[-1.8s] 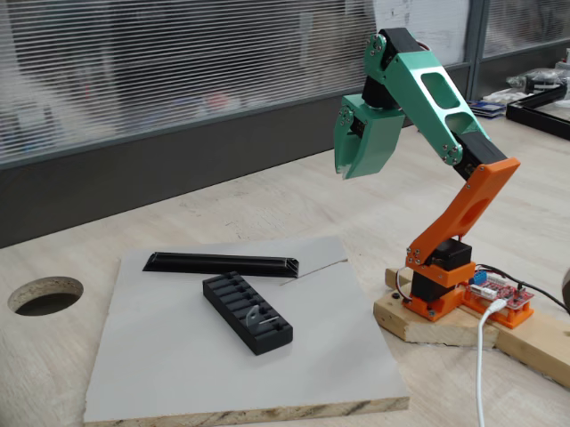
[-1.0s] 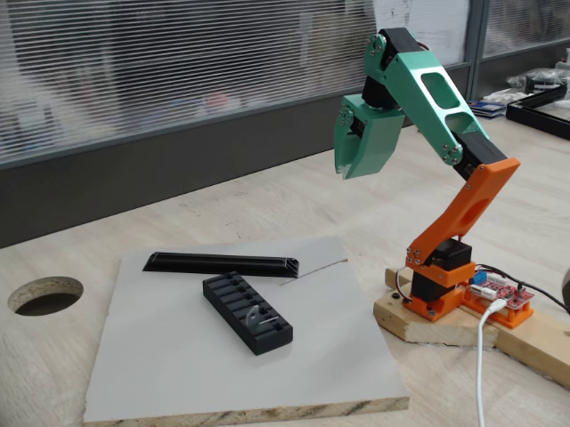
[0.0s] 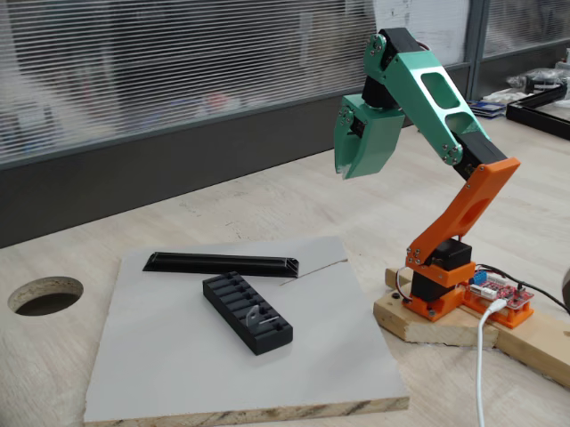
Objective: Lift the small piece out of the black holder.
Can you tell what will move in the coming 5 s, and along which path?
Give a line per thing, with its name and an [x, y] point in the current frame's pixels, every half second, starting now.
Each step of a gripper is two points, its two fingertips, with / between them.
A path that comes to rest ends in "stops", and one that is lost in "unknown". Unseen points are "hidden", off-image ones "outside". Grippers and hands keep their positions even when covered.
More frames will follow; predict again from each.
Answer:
gripper: [372, 185]/[376, 189] [351, 199]/[354, 203] [331, 238]/[335, 241] [277, 256]/[279, 260] [259, 258]/[260, 263] [265, 305]/[268, 309] [265, 305]/[270, 312] [269, 316]/[285, 339] [267, 319]/[283, 342] [243, 322]/[256, 347] [244, 325]/[258, 350]

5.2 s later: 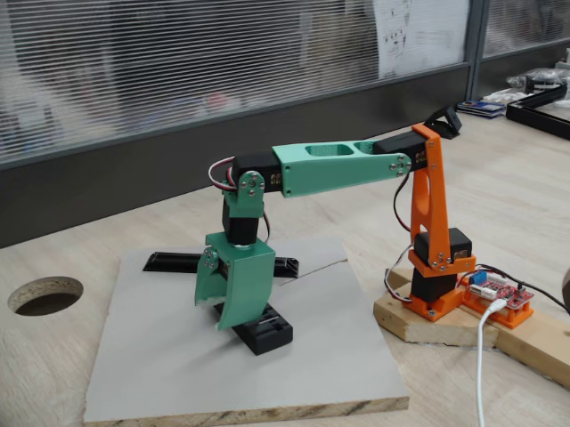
small metal bracket: [258, 319] [258, 319] [258, 319] [258, 319] [258, 319] [258, 319] [259, 320] [261, 323] [262, 312] [260, 281] [258, 250]
gripper: [247, 333]/[261, 358] [260, 331]/[275, 355] [247, 336]/[262, 361] [247, 336]/[262, 361] [247, 336]/[262, 361] [261, 335]/[276, 359] [261, 335]/[276, 359] [261, 335]/[266, 343] [261, 333]/[261, 334] [255, 309]/[256, 309] [249, 255]/[249, 255]

